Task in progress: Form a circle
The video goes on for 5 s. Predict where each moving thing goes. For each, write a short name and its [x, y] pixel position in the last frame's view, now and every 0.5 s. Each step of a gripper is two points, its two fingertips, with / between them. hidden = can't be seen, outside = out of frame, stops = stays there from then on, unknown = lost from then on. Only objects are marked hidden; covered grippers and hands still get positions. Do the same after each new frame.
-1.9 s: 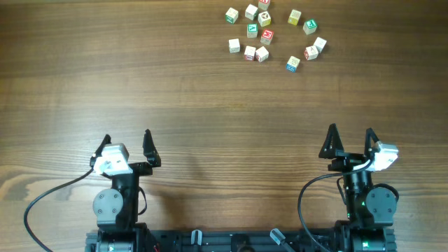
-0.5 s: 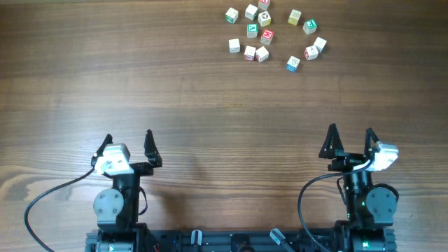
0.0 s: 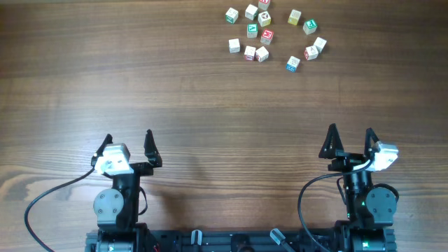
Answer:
robot's left gripper: [110, 136]/[148, 132] [112, 135]/[150, 132] [115, 137]/[153, 136] [112, 94]/[154, 97] [138, 85]/[175, 94] [137, 53]/[172, 55] [159, 37]/[196, 38] [184, 25]/[219, 27] [187, 7]/[224, 7] [220, 25]/[248, 23] [225, 48]/[250, 44]

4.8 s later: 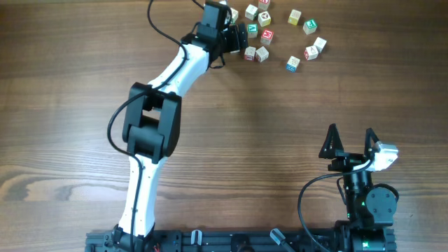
robot's left gripper: [223, 42]/[247, 37] [224, 48]/[242, 45] [227, 48]/[234, 47] [213, 48]/[222, 47] [233, 89]/[240, 90] [231, 93]/[238, 94] [229, 94]/[236, 95] [226, 94]/[234, 92] [229, 94]/[237, 91] stops

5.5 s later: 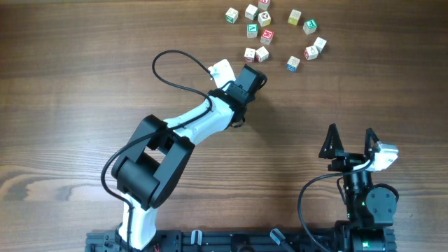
robot's left gripper: [229, 93]/[237, 89] [229, 93]/[236, 88] [221, 88]/[249, 71] [161, 100]/[200, 86] [117, 143]/[159, 129] [121, 145]/[163, 132] stops
robot's right gripper: [333, 125]/[367, 129] [333, 125]/[367, 129] [333, 125]/[367, 129] [333, 125]/[367, 129] [331, 125]/[362, 129] [320, 128]/[321, 135] [310, 106]/[324, 123] [292, 53]/[316, 66] [286, 54]/[306, 65] [286, 61]/[305, 70] [285, 68]/[292, 69]

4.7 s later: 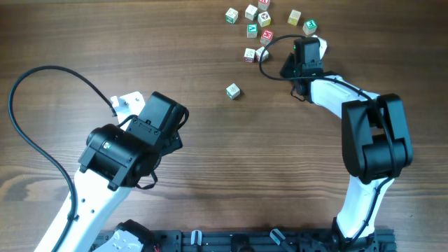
block with blue side: hidden hidden [282, 85] [264, 93] [255, 94] [250, 99] stops
robot's right gripper: [288, 64]/[301, 69] [279, 75]/[287, 74] [279, 89]/[287, 87] [255, 101]/[262, 97] [252, 98]/[259, 94] [246, 103]/[254, 99] [244, 99]/[253, 94] [244, 108]/[262, 101] [257, 113]/[259, 113] [256, 112]/[256, 112] [254, 108]/[254, 108]

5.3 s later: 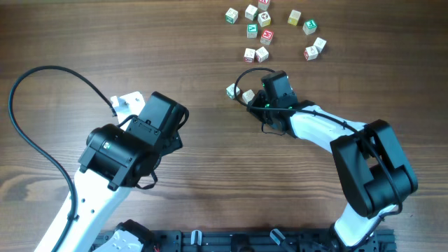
robot's right gripper: [253, 107]/[253, 108] [252, 106]/[252, 106] [249, 105]/[250, 105] [257, 111]/[257, 111] [264, 99]/[264, 99] [259, 97]/[259, 98] [257, 97]/[257, 97] [256, 95]/[256, 95] [253, 91]/[253, 91] [257, 97]/[257, 97] [252, 109]/[252, 109]

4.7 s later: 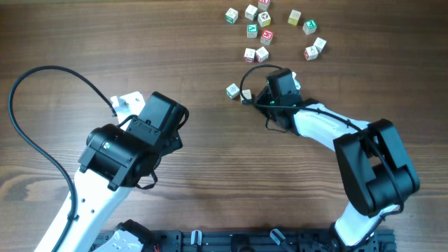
robot's right gripper: [261, 103]/[261, 103] [251, 108]/[251, 109] [250, 104]/[250, 105] [249, 103]/[250, 104] [248, 106]/[248, 106] [258, 93]/[258, 94] [263, 90]/[263, 90] [262, 93]/[262, 93] [259, 94]/[259, 95] [255, 95]/[255, 95] [254, 96]/[254, 96]

